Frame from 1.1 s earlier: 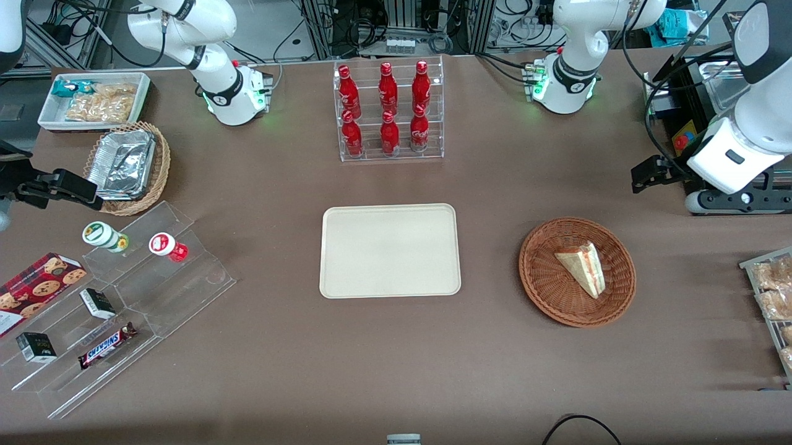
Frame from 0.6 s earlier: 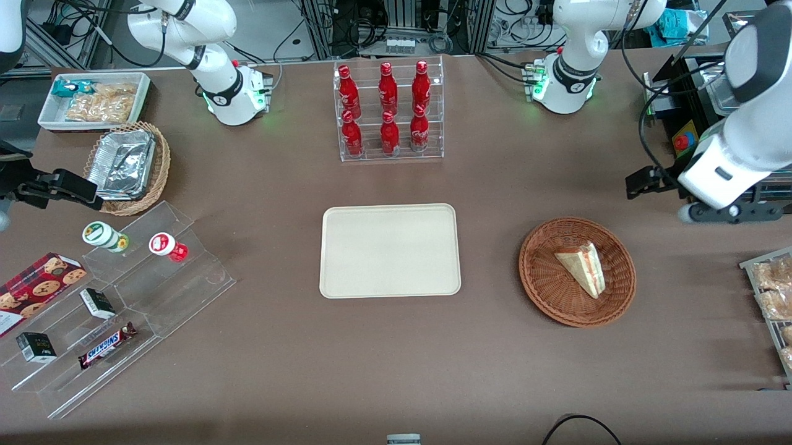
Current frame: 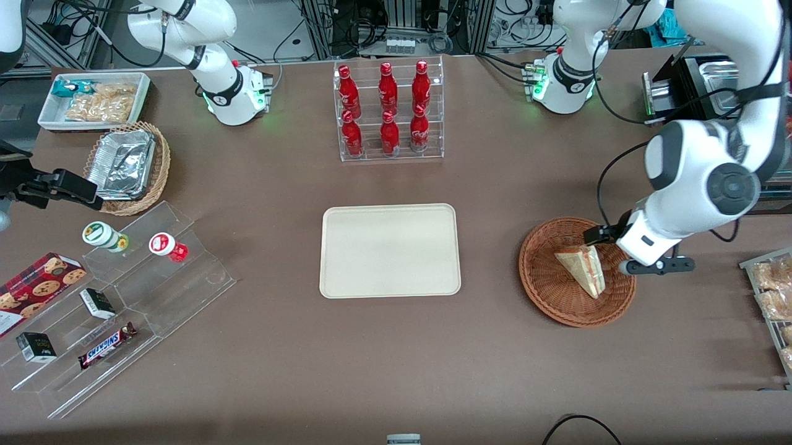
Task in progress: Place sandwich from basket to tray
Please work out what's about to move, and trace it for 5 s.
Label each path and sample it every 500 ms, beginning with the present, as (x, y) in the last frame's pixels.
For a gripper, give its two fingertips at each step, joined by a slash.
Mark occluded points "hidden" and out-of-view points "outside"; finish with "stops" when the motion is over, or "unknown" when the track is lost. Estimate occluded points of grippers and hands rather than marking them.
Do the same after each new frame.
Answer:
triangular sandwich: (583, 267) (583, 267) (583, 267) (584, 270) (578, 260) (503, 261) (455, 259) (418, 256) (393, 252) (390, 249) (389, 247)
gripper: (590, 242)/(628, 240) (580, 253)/(610, 237) (575, 263)/(598, 241) (573, 263)/(586, 251) (580, 248)/(586, 245) (505, 238)/(511, 238) (423, 229)/(428, 228) (390, 229)/(395, 228) (387, 230)/(393, 230) (377, 233)/(401, 231) (397, 224)/(433, 218)

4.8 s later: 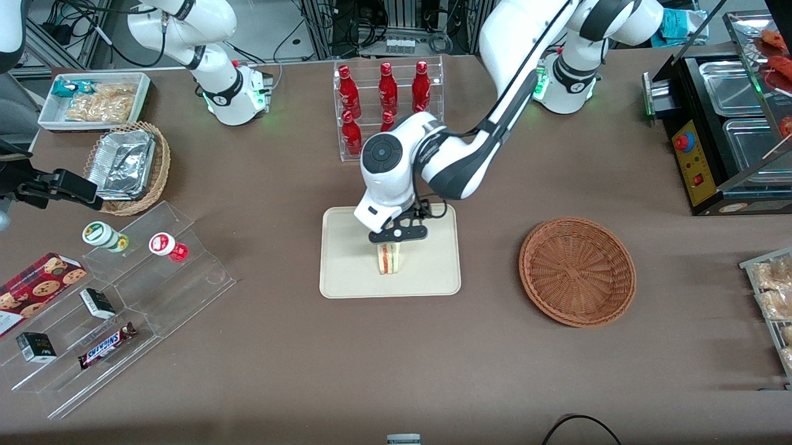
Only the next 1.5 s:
gripper: (384, 226)/(418, 221) (438, 229)/(476, 222) (521, 218)/(562, 217) (588, 185)/(632, 187)

